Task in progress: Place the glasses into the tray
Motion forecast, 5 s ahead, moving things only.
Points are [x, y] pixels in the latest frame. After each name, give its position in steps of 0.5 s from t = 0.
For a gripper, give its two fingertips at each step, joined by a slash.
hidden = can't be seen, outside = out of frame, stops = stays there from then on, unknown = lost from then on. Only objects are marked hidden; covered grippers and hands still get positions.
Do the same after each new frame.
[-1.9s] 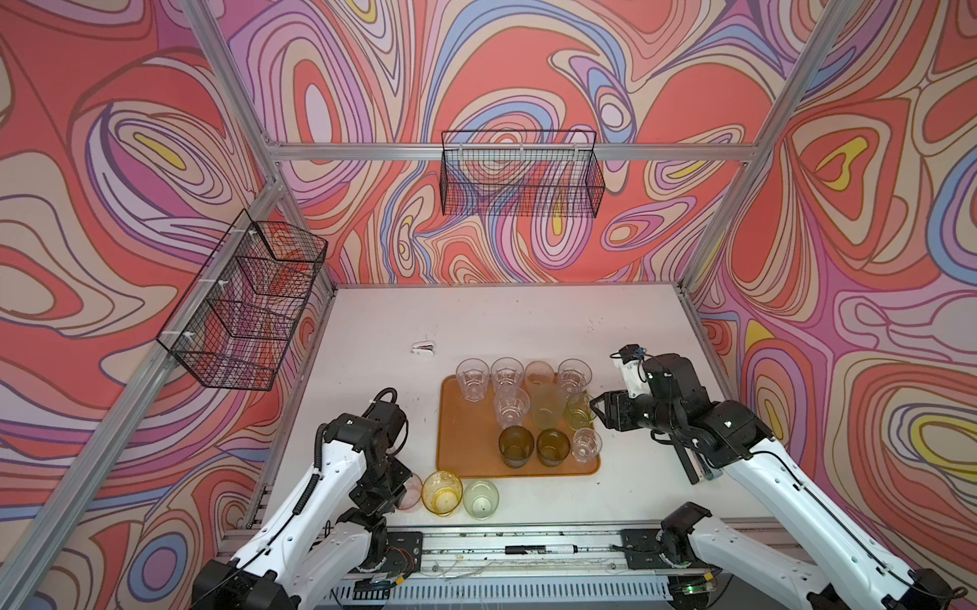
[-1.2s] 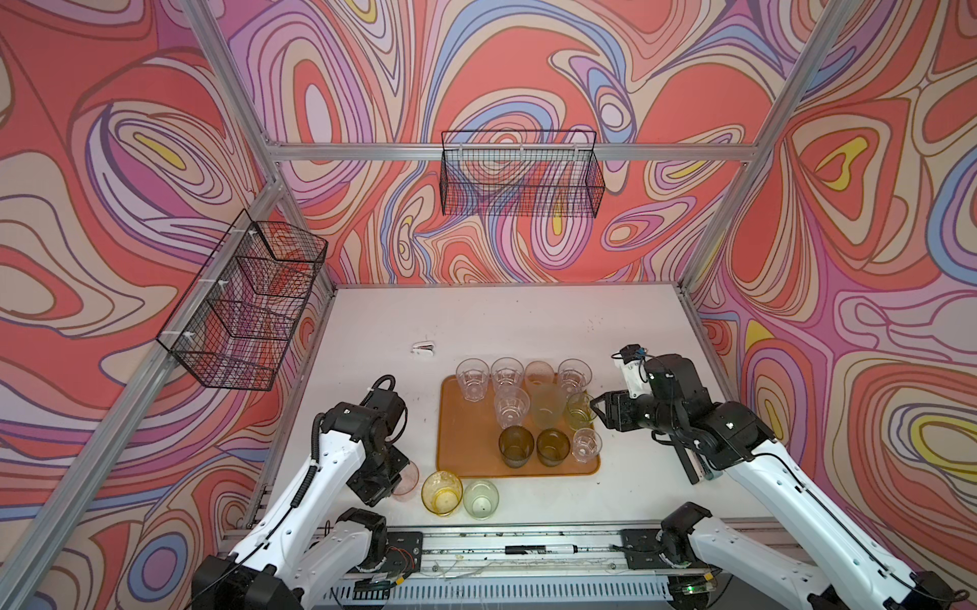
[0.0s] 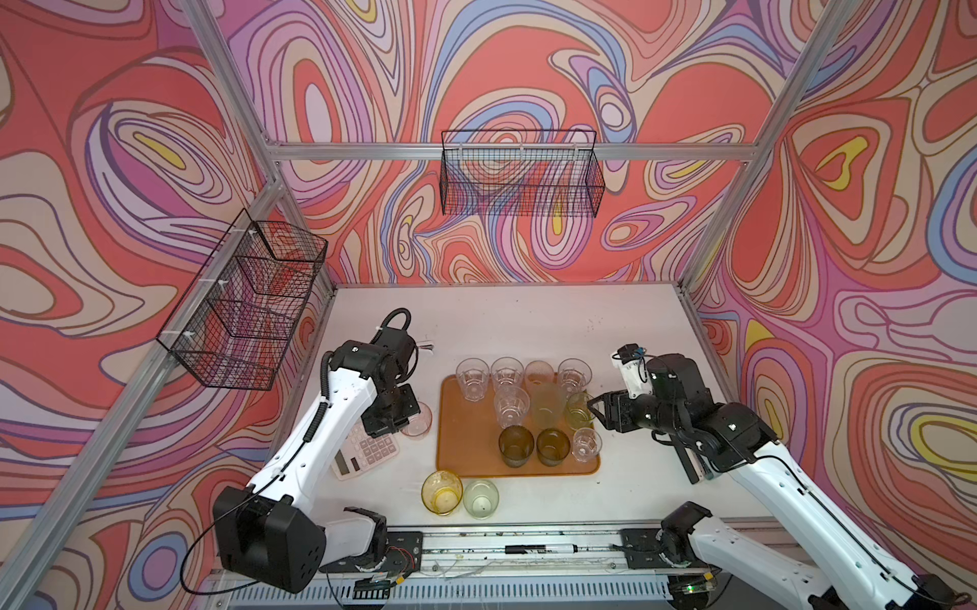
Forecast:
pink glass: [415, 419] [441, 415] [460, 408] [470, 405] [474, 407] stops
robot's left gripper: [400, 429]/[401, 429] [426, 420]/[427, 420] [445, 410]/[446, 410] [456, 408]/[457, 408] [461, 409]/[462, 409] [461, 409]/[463, 409] [462, 411]/[463, 411] [462, 413]/[463, 413] [458, 412]/[470, 411] [455, 390]/[466, 388] [438, 377]/[454, 375]

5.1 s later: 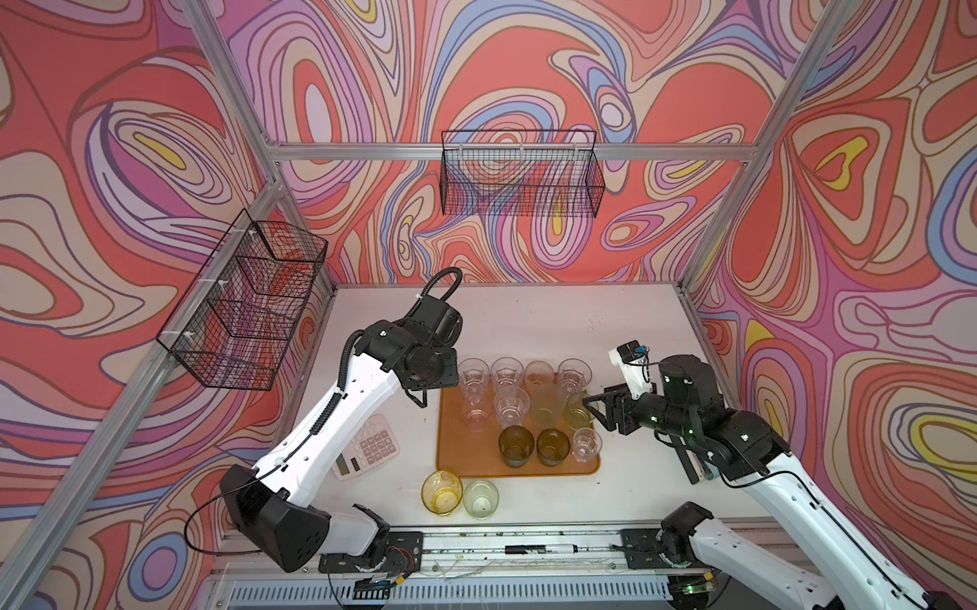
yellow glass: [443, 493] [443, 493] [443, 493] [443, 493] [443, 493] [443, 493] [443, 493] [443, 493] [439, 493] [436, 483] [435, 466]
robot's left gripper: [432, 378]/[452, 376] [402, 399]/[443, 393] [384, 431]/[432, 423] [388, 466]/[424, 456] [395, 489]/[420, 479] [406, 500]/[426, 492] [416, 503]/[430, 498] [419, 504]/[426, 501] [420, 501]/[422, 500] [414, 492]/[416, 492] [412, 471]/[413, 471]

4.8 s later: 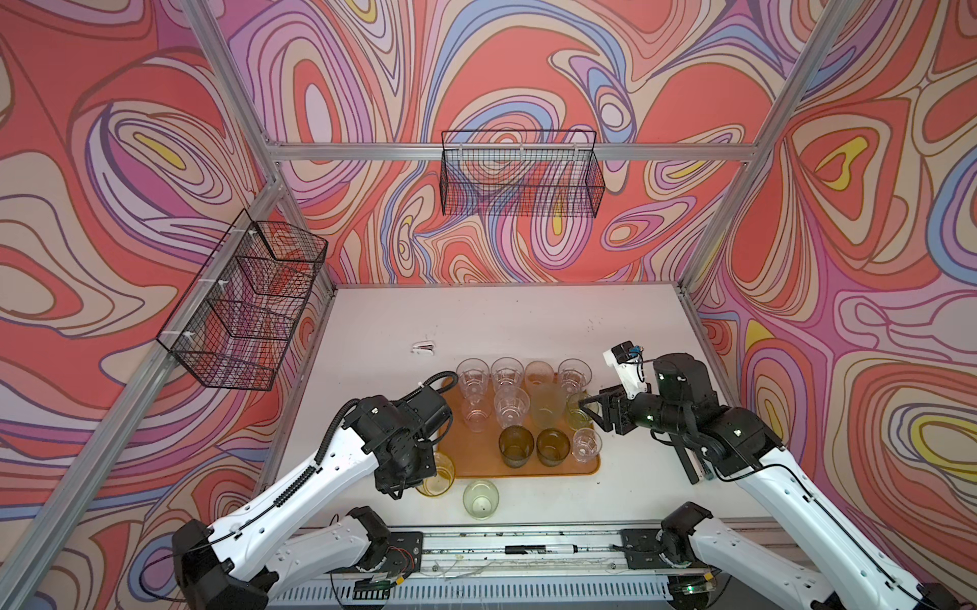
yellow glass: [433, 474] [437, 454] [446, 447] [456, 440] [467, 437] [474, 441] [478, 444] stops
robot's left gripper: [414, 481]/[415, 481] [417, 458]/[418, 458] [426, 448]/[427, 448] [438, 441]/[439, 441] [450, 440]/[451, 440] [457, 446]/[458, 445] [460, 447]/[461, 447] stops

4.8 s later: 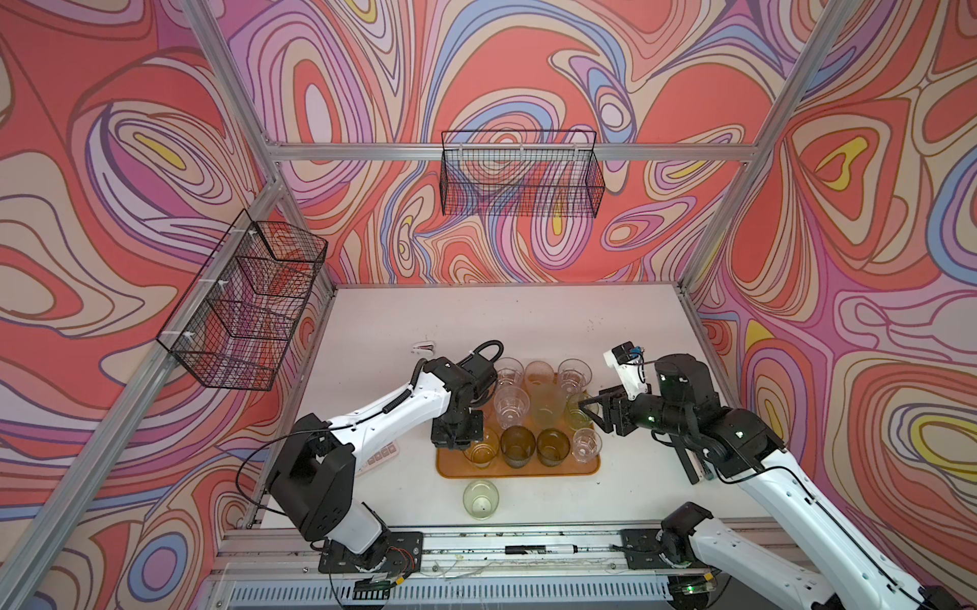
robot's left gripper: [463, 449]/[464, 449] [462, 448]/[468, 448] [458, 448]/[472, 447] [452, 443]/[468, 442] [441, 448]/[459, 447] [438, 463]/[456, 464] [444, 479]/[461, 482] [454, 489]/[468, 491] [459, 495]/[469, 496] stops

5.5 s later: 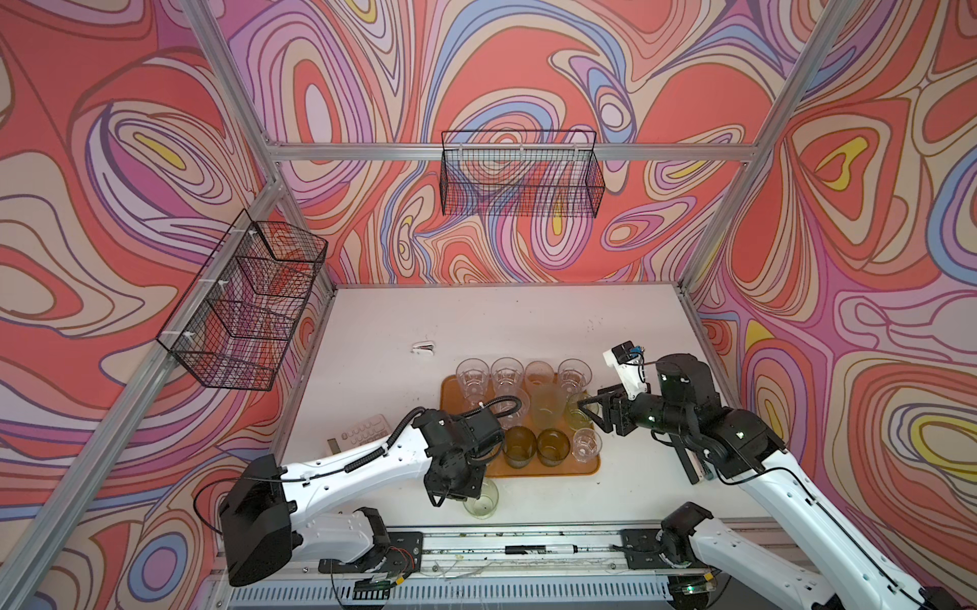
pale green glass: [479, 497] [464, 495] [447, 494] [436, 480] [435, 463] [437, 445] [441, 433] [446, 426] stops
robot's left gripper: [464, 496]/[465, 496] [451, 497]/[453, 497] [428, 493]/[429, 494] [418, 482]/[419, 482] [416, 466]/[417, 466] [421, 444]/[422, 444] [423, 431]/[424, 431] [431, 426]/[432, 425] [433, 422]/[434, 422] [433, 428]/[434, 427] [432, 430]/[433, 430]

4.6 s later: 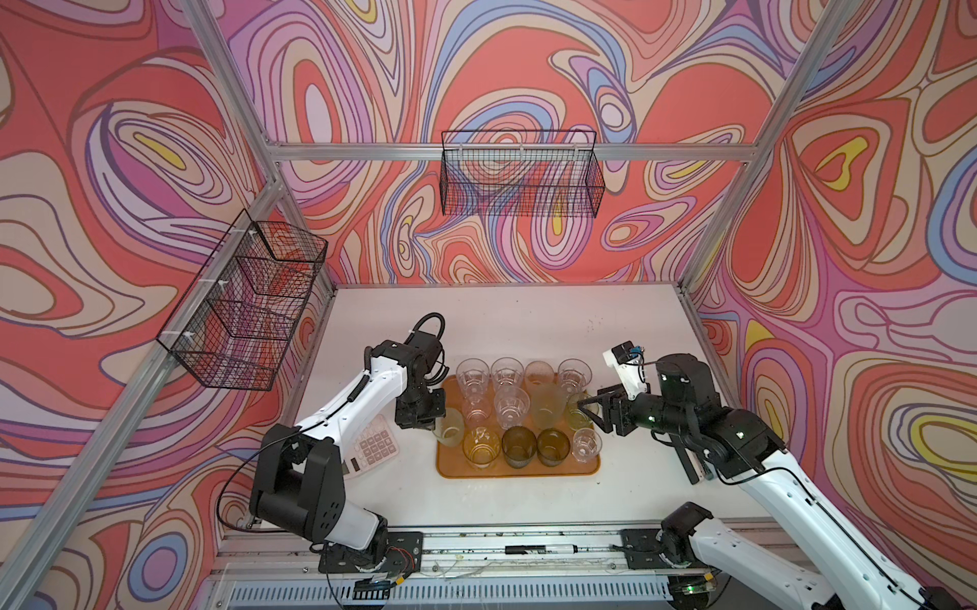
robot's left gripper: [433, 428]/[434, 428] [432, 430]/[433, 430] [433, 430]/[435, 430] [433, 432]/[435, 432] [433, 433]/[436, 432] [432, 433]/[438, 432] [427, 432]/[444, 430] [420, 422]/[446, 419] [407, 399]/[450, 396] [407, 378]/[450, 377] [396, 338]/[439, 339]
robot's right gripper: [579, 404]/[596, 395] [578, 404]/[596, 395] [578, 404]/[596, 395] [578, 404]/[596, 395] [578, 404]/[596, 395] [577, 406]/[595, 396] [577, 406]/[595, 396] [577, 406]/[595, 396] [578, 403]/[600, 393] [582, 381]/[616, 372] [589, 334]/[630, 329]

